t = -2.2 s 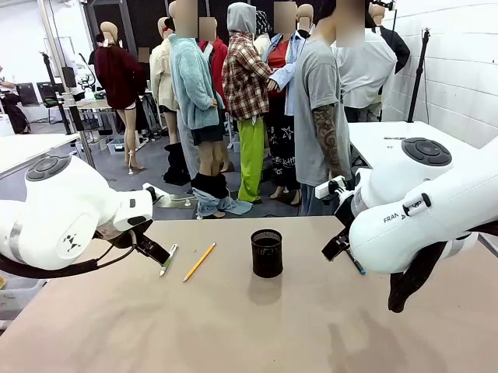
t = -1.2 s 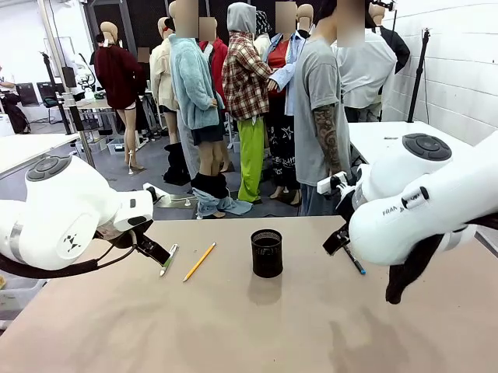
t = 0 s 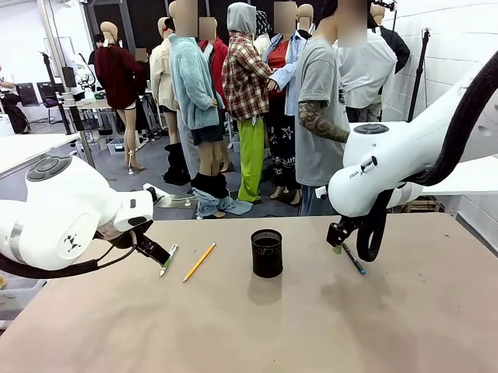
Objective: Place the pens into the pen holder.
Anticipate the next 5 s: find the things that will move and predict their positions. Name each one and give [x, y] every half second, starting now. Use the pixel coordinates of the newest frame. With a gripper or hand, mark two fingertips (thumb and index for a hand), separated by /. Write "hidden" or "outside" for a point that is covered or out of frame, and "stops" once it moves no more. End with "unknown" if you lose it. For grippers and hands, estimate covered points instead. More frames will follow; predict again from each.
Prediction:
black pen with blue end: [353, 259] [353, 259] [353, 259] [345, 248] [331, 230] [296, 208] [264, 213] [255, 217] [251, 223] [255, 232] [258, 238]
hand on the left: [381, 146]/[387, 153] [396, 145]/[402, 151] [410, 143]/[417, 150] [408, 138]/[415, 144] [395, 129]/[402, 135] [370, 128]/[377, 133] [362, 124]/[369, 130] [362, 122]/[369, 127] [367, 121]/[374, 127] [381, 126]/[387, 132] [395, 141]/[402, 144]
robot's right gripper: [360, 240]/[336, 252] [366, 250]/[343, 261] [360, 258]/[348, 263] [354, 260]/[351, 261] [334, 234]/[331, 235] [298, 211]/[296, 212] [266, 217]/[265, 218] [254, 219]/[253, 220] [250, 225]/[250, 226] [254, 235]/[254, 236] [258, 237]/[257, 238]

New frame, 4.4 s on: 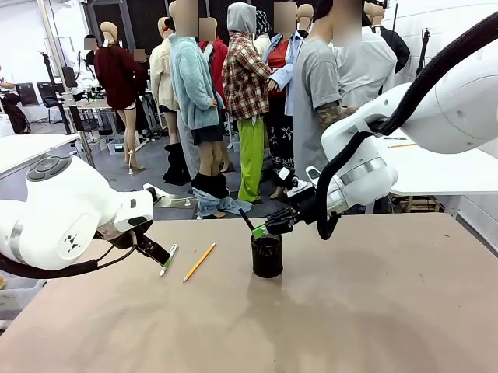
black pen with blue end: [254, 231] [257, 236] [261, 246] [262, 250] stops
yellow pencil: [406, 145] [406, 145] [406, 145] hidden hidden hidden hidden [377, 103] hidden hidden hidden
hand on the left: [376, 121]/[382, 128] [395, 140]/[402, 143] [395, 142]/[402, 146] [394, 138]/[401, 143] [380, 123]/[387, 128] [374, 114]/[380, 118] [377, 113]/[384, 117] [380, 112]/[387, 116] [388, 109]/[395, 113] [395, 106]/[401, 111] [395, 106]/[401, 111]
hand on the right: [360, 108]/[366, 113] outside outside outside [368, 108]/[373, 113] [369, 107]/[374, 112] [370, 106]/[375, 111] [371, 105]/[376, 110] [365, 106]/[369, 113] [359, 107]/[362, 114] [359, 105]/[362, 111]
robot's left gripper: [167, 264]/[144, 249] [167, 264]/[144, 249] [167, 264]/[144, 249] [167, 264]/[144, 249] [167, 264]/[144, 249] [167, 263]/[144, 249] [167, 264]/[144, 249] [177, 256]/[155, 241] [208, 252]/[188, 236] [215, 262]/[196, 247] [213, 266]/[195, 252]
robot's right gripper: [253, 234]/[253, 235] [257, 236]/[256, 237] [260, 234]/[259, 238] [273, 196]/[270, 203] [322, 171]/[313, 178] [371, 187]/[354, 195] [414, 185]/[384, 194] [417, 192]/[387, 198] stops

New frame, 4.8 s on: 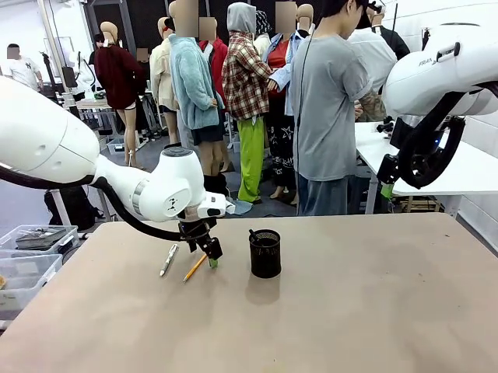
yellow pencil: [199, 262] [199, 262] [199, 254] [199, 244] [201, 229] [219, 206] [239, 195] [252, 203] [265, 211] [272, 220] [270, 237]
yellow pencil: hidden hidden hidden hidden [383, 100] hidden hidden hidden hidden [341, 119] [315, 126]
hand on the left: [395, 106]/[401, 111] [395, 106]/[401, 111] [393, 106]/[400, 110] [391, 104]/[399, 109] [390, 102]/[398, 107] [387, 102]/[392, 108] [380, 106]/[383, 112] [371, 109]/[374, 115] [362, 112]/[365, 118] [344, 117]/[347, 125] [318, 125]/[322, 134]
hand on the right: [359, 105]/[362, 111] [359, 106]/[362, 111] [366, 103]/[370, 108] [374, 100]/[379, 105] [382, 97]/[388, 102] [382, 99]/[387, 106] [378, 104]/[380, 113] [368, 107]/[370, 117] [358, 111]/[360, 121] [341, 115]/[336, 127] [318, 123]/[310, 133]
robot's left gripper: [214, 266]/[195, 251] [212, 266]/[198, 256] [205, 263]/[200, 260] [205, 262]/[204, 262] [204, 227]/[202, 227] [222, 196]/[221, 196] [244, 190]/[243, 189] [271, 195]/[270, 195] [280, 208]/[278, 208] [277, 218]/[276, 217] [277, 218]/[267, 212]

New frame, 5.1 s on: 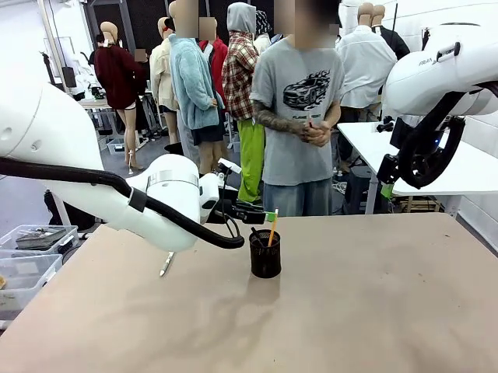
yellow pencil: [310, 127] [269, 126] [273, 128] [275, 131] [254, 134] [242, 135] [234, 137] [244, 146] [250, 155] [254, 172] [262, 204]
white pen with gray grip: hidden hidden hidden hidden hidden hidden hidden [244, 149] [246, 157] [246, 172] [254, 199]
black pen with pink end: hidden hidden hidden hidden hidden hidden hidden hidden [246, 160] [246, 173] [249, 191]
hand on the left: [313, 127]/[317, 136] [270, 127]/[275, 137] [273, 131]/[278, 141] [275, 135]/[279, 145] [254, 136]/[258, 146] [242, 137]/[244, 147] [233, 139]/[234, 149] [242, 144]/[242, 152] [243, 149]/[240, 159] [243, 162]/[239, 172] [257, 187]/[251, 195]
hand on the right: [314, 124]/[306, 134] [290, 134]/[279, 148] [284, 129]/[275, 143] [279, 127]/[270, 138] [257, 131]/[247, 138] [245, 132]/[234, 139] [238, 135]/[226, 142] [250, 141]/[242, 152] [268, 149]/[262, 163] [283, 155]/[274, 171] [291, 160]/[279, 175]
robot's left gripper: [274, 216]/[263, 209] [233, 204]/[215, 191] [168, 253]/[148, 237] [118, 236]/[94, 220] [157, 215]/[133, 202] [168, 229]/[143, 220] [179, 244]/[154, 238] [183, 252]/[158, 248] [185, 258]/[159, 254] [183, 261]/[161, 257] [178, 260]/[169, 258]

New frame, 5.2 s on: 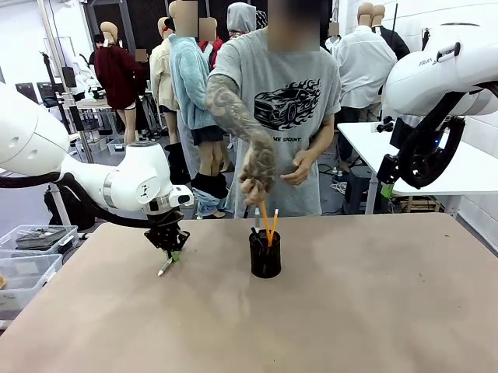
white pen with gray grip: [170, 260] [170, 253] [170, 235] [182, 229] [209, 205] [236, 202] [252, 200] [264, 210] [272, 219] [273, 225] [271, 231]
yellow pencil: [265, 217] [275, 242] stops
white pen with gray grip: [257, 210] [266, 230] [262, 246] stops
black pen with pink end: [250, 199] [260, 228] [261, 248] stops
hand on the left: [262, 197]/[255, 204] [269, 216]/[262, 221] [265, 228]/[260, 234] [274, 146]/[265, 156] [223, 166]/[216, 176] [219, 213]/[212, 223] [220, 216]/[215, 225] [220, 214]/[214, 223] [216, 214]/[211, 223] [213, 215]/[208, 224] [219, 216]/[213, 225]
hand on the right: [295, 162]/[281, 177] [300, 167]/[285, 180] [300, 169]/[286, 181] [295, 173]/[282, 186] [289, 188]/[281, 199] [303, 214]/[308, 221] [310, 216]/[315, 223] [306, 216]/[312, 223] [302, 216]/[307, 223] [298, 216]/[303, 224] [304, 216]/[309, 224]
robot's left gripper: [176, 260]/[171, 259] [174, 259]/[171, 259] [176, 235]/[173, 234] [187, 228]/[185, 226] [211, 204]/[210, 202] [246, 196]/[245, 195] [256, 196]/[255, 195] [271, 208]/[269, 207] [278, 216]/[276, 215] [278, 222]/[276, 221] [277, 227]/[275, 226]

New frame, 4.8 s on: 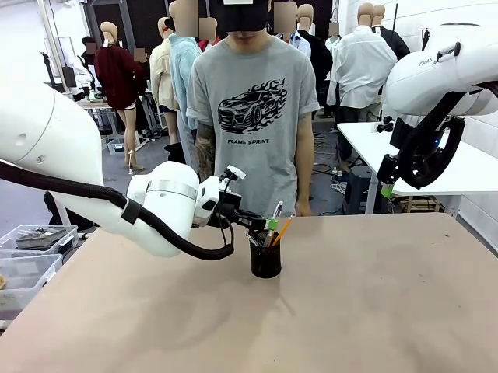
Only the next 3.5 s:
white pen with gray grip: [272, 228] [270, 234] [271, 240] [270, 246] stops
hand on the left: [213, 215]/[208, 225] [227, 216]/[222, 225] [229, 215]/[224, 225] [228, 216]/[223, 226] [227, 218]/[222, 227] stops
hand on the right: [298, 216]/[303, 224] [314, 216]/[318, 224] [312, 217]/[317, 224] [310, 218]/[315, 226] [309, 219]/[314, 227] stops
robot's left gripper: [278, 226]/[276, 224] [276, 231]/[274, 230] [277, 234]/[272, 231] [272, 216]/[262, 208] [237, 187]/[224, 179] [181, 207]/[166, 199] [156, 213]/[138, 207] [156, 213]/[138, 207]

